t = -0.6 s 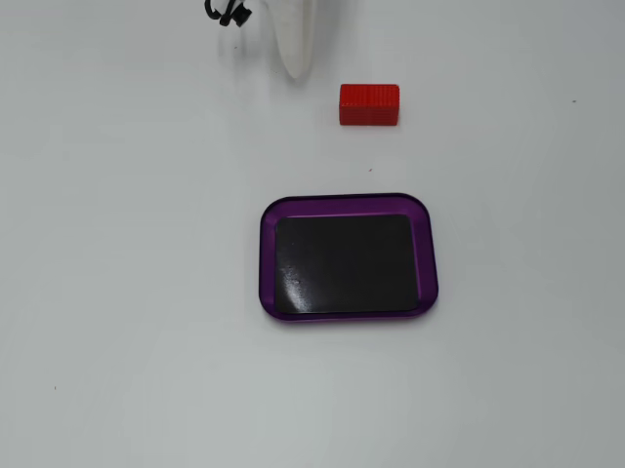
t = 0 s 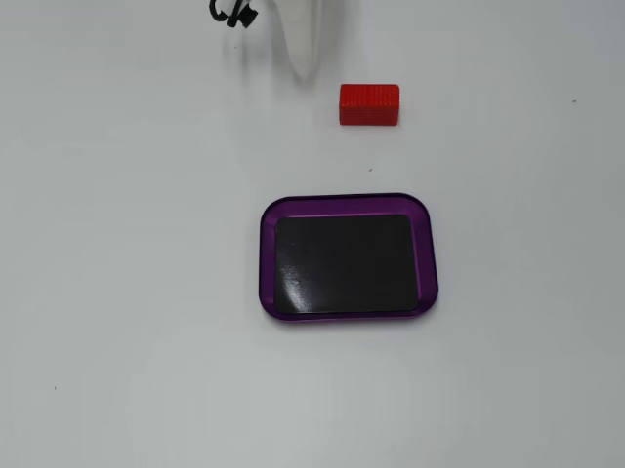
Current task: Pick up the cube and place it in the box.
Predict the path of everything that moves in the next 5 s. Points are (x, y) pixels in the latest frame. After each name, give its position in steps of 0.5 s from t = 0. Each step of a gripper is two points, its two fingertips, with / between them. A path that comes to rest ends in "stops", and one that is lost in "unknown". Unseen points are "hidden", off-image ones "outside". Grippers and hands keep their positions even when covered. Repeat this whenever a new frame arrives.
red block: (369, 104) (369, 104) (369, 104) (369, 104) (369, 104) (369, 102) (370, 95) (373, 90) (329, 150) (338, 234) (334, 253)
white robot gripper: (304, 77)/(306, 75) (319, 94)/(319, 72) (339, 109)/(337, 71) (378, 119)/(373, 74) (385, 135)/(380, 82) (367, 130)/(365, 88) (363, 111)/(363, 87) (364, 102)/(363, 82) (321, 153)/(322, 138) (331, 244)/(331, 220) (331, 240)/(330, 212)

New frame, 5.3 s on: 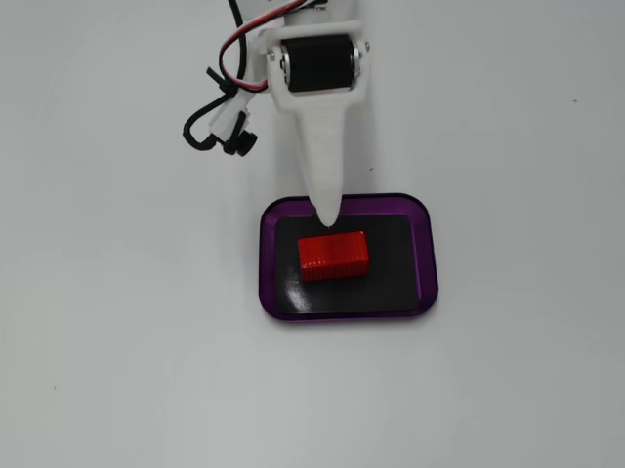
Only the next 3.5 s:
white robot gripper: (328, 225)/(328, 198) outside (307, 80)/(308, 77) stops

